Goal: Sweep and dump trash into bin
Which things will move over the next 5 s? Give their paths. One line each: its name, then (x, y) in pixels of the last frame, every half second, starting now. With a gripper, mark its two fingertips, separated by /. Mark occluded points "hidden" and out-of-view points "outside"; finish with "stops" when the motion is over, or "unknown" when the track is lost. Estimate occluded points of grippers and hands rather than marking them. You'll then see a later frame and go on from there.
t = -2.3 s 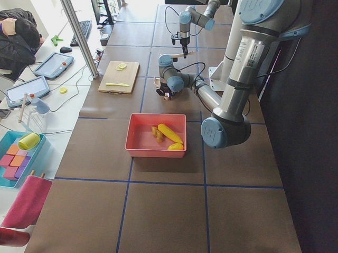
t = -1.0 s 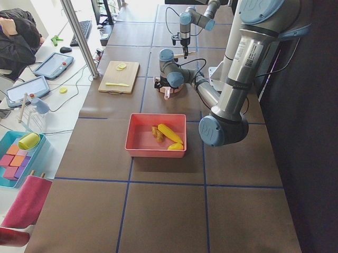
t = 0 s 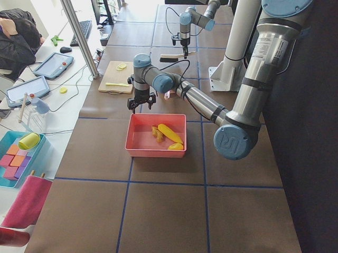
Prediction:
hand brush with black bristles: (174, 57) (174, 57) (171, 54) (168, 51) (169, 43) (170, 35) (172, 27) stops
robot's left gripper: (136, 112)/(150, 108) (127, 157)/(140, 145) (143, 198)/(152, 179) (152, 198)/(158, 179) (155, 198)/(161, 179) (154, 197)/(160, 178) (154, 195)/(160, 176) stops
robot's right gripper: (185, 58)/(185, 56) (185, 58)/(184, 56) (184, 58)/(184, 56) (179, 52)/(179, 50) (178, 37)/(178, 35) (182, 29)/(182, 27) (182, 26)/(182, 25) (184, 26)/(184, 25) (184, 27)/(184, 25) (182, 26)/(182, 21) (180, 15)/(179, 10)

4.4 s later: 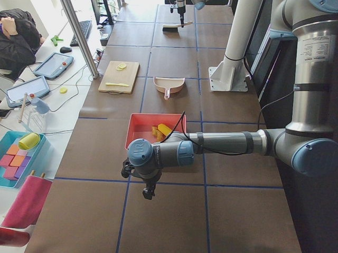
robot's left gripper: (153, 194)/(160, 175) (154, 194)/(160, 175) (154, 195)/(160, 176) (155, 195)/(161, 176) (158, 197)/(164, 178) (159, 198)/(165, 178) stops
robot's right gripper: (182, 27)/(182, 23) (181, 18)/(179, 13) (177, 1)/outside outside outside (179, 0)/outside (179, 1)/outside (179, 2)/outside (180, 4)/outside (180, 6)/(179, 2) (180, 7)/(179, 2)

